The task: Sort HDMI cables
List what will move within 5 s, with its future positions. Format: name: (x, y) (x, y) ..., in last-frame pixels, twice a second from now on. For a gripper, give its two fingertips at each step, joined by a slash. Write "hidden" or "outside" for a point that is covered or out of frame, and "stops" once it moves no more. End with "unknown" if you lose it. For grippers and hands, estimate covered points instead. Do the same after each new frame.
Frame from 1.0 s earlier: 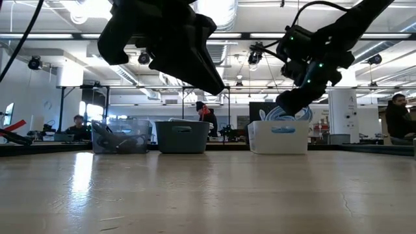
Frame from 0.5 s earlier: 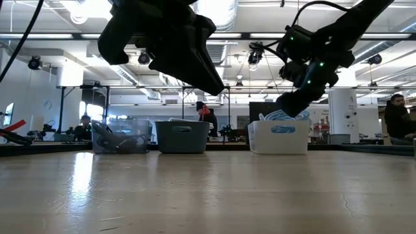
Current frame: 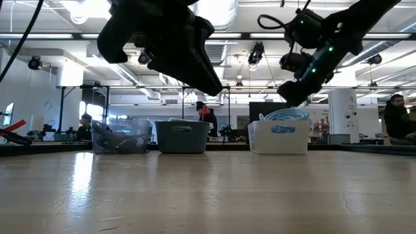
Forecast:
robot's left gripper: (218, 92)/(217, 93) (217, 93)/(215, 94) (209, 32)/(208, 32) (152, 22)/(151, 20) (112, 36)/(111, 35) (72, 19)/(68, 17) (95, 39)/(93, 38) (101, 71)/(99, 70) stops
robot's right gripper: (288, 106)/(294, 101) (295, 104)/(300, 101) (306, 106)/(309, 107) (308, 83)/(307, 87) (308, 77)/(307, 81) stops

